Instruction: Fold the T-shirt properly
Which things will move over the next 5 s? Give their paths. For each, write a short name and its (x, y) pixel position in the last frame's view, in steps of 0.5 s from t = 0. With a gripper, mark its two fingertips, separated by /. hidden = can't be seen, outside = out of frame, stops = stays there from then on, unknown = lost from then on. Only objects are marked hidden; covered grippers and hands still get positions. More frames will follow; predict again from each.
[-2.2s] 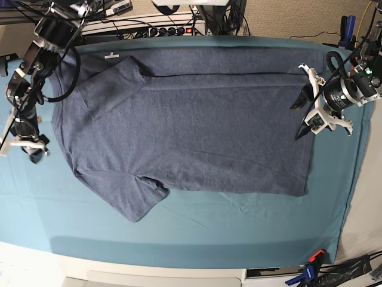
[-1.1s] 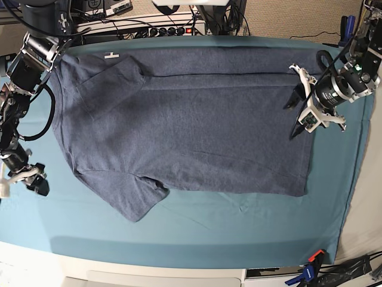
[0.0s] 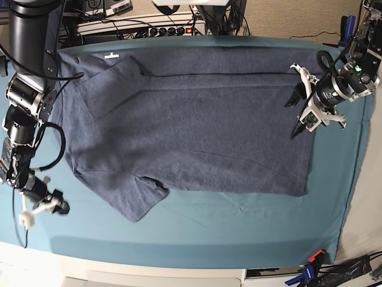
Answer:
robot's left gripper: (301, 122)/(290, 111) (301, 122)/(290, 111) (301, 122)/(290, 111) (301, 122)/(290, 110) (301, 122)/(291, 110) (301, 122)/(290, 110) (301, 122)/(290, 110) (301, 122)/(290, 110) (301, 122)/(290, 110) (304, 135)/(293, 123) (323, 183)/(312, 180)
robot's right gripper: (70, 206)/(63, 203) (68, 177)/(60, 175) (79, 174)/(70, 171) (86, 185)/(76, 181) (89, 176)/(78, 172) (89, 174)/(78, 170) (91, 176)/(80, 171) (91, 175)/(82, 172) (85, 177)/(85, 177) stops

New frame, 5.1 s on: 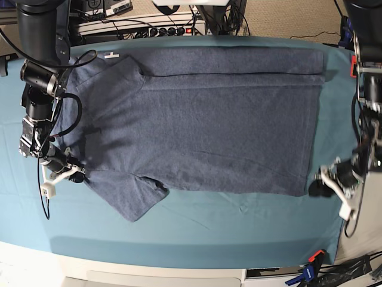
blue-grey T-shirt: (183, 121) (183, 121) (183, 121) (183, 121) (183, 120) (183, 120) (183, 117) (183, 105) (187, 107) (192, 108) (193, 108)
robot's left gripper: (324, 195)/(314, 194) (315, 204)/(306, 209) (312, 187)/(302, 191) (305, 187)/(296, 191) (296, 187)/(296, 188) (303, 193)/(302, 193) (313, 185)/(312, 185) (327, 151)/(327, 151) (323, 157)/(323, 157) (339, 168)/(338, 167) (339, 168)/(339, 168)
robot's right gripper: (85, 175)/(85, 175) (85, 175)/(84, 175) (85, 175)/(84, 175) (85, 175)/(85, 175) (85, 174)/(85, 174) (64, 178)/(63, 177) (72, 151)/(72, 151) (79, 137)/(78, 137) (28, 146)/(27, 146) (13, 150)/(13, 150) (36, 145)/(29, 145)

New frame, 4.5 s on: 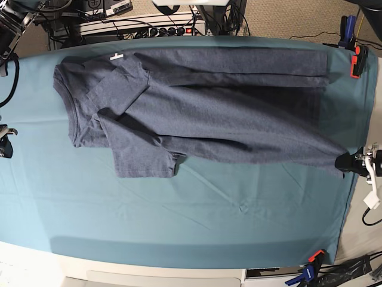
blue-grey T-shirt: (192, 108) (193, 108) (193, 108) (193, 108) (193, 108) (193, 110) (194, 114) (195, 119) (192, 117) (190, 114) (188, 112)
robot's left gripper: (339, 168)/(339, 168) (339, 168)/(339, 168) (339, 169)/(339, 169) (339, 169)/(339, 169) (339, 169)/(339, 169) (339, 169)/(339, 169) (337, 171)/(337, 170) (328, 185)/(328, 185) (312, 191)/(311, 191) (311, 180)/(311, 179) (310, 170)/(309, 170)
robot's right gripper: (13, 150)/(13, 150) (31, 146)/(25, 146) (99, 129)/(90, 131) (125, 127)/(117, 129) (118, 128)/(117, 128) (106, 156)/(106, 156) (92, 184)/(91, 184) (95, 178)/(94, 179) (73, 179)/(72, 179) (78, 169)/(78, 169) (83, 154)/(82, 154)

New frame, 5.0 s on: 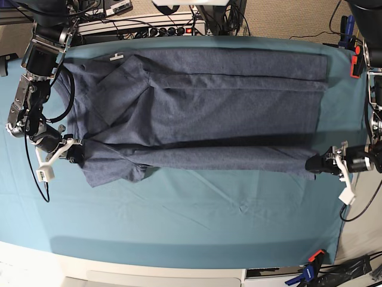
blue-grey T-shirt: (188, 112) (187, 111) (184, 106) (182, 103) (183, 99) (184, 95) (184, 93) (184, 91) (185, 90) (186, 88) (187, 87)
robot's left gripper: (310, 170)/(309, 170) (309, 166)/(309, 166) (308, 158)/(307, 157) (305, 137)/(305, 137) (314, 138)/(314, 138) (313, 126)/(313, 126) (312, 119)/(312, 118) (312, 116)/(311, 116) (324, 116)/(324, 116) (324, 115)/(324, 115) (324, 112)/(324, 112)
robot's right gripper: (83, 154)/(82, 154) (86, 150)/(85, 150) (88, 137)/(87, 137) (90, 124)/(89, 124) (72, 126)/(71, 126) (75, 106)/(74, 106) (79, 100)/(78, 100) (81, 92)/(80, 92) (77, 86)/(77, 86) (73, 85)/(72, 85) (75, 79)/(75, 79)

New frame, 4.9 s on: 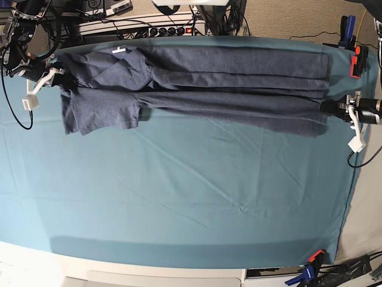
robot's left gripper: (324, 112)/(324, 112) (324, 112)/(324, 112) (328, 113)/(322, 112) (329, 113)/(322, 112) (329, 113)/(322, 112) (329, 113)/(322, 112) (329, 113)/(322, 112) (329, 113)/(322, 112) (336, 115)/(329, 113) (333, 105)/(327, 100) (324, 113)/(317, 105)
robot's right gripper: (75, 79)/(74, 79) (77, 79)/(77, 79) (81, 81)/(75, 81) (80, 83)/(74, 82) (79, 84)/(74, 84) (78, 91)/(70, 90) (77, 96)/(68, 95) (76, 102)/(66, 104) (63, 106)/(52, 108) (47, 108)/(36, 109) (47, 108)/(36, 109)

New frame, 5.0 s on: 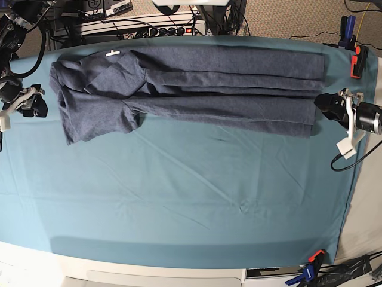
robot's left gripper: (324, 113)/(317, 105) (307, 102)/(299, 95) (317, 115)/(309, 109) (327, 113)/(318, 110) (324, 111)/(315, 108) (320, 104)/(311, 102) (308, 102)/(300, 100) (306, 95)/(298, 93) (305, 96)/(298, 94) (305, 97)/(299, 95) (304, 98)/(301, 97)
robot's right gripper: (47, 108)/(36, 109) (59, 114)/(47, 117) (59, 122)/(45, 127) (58, 123)/(44, 128) (60, 124)/(46, 130) (80, 124)/(66, 134) stops

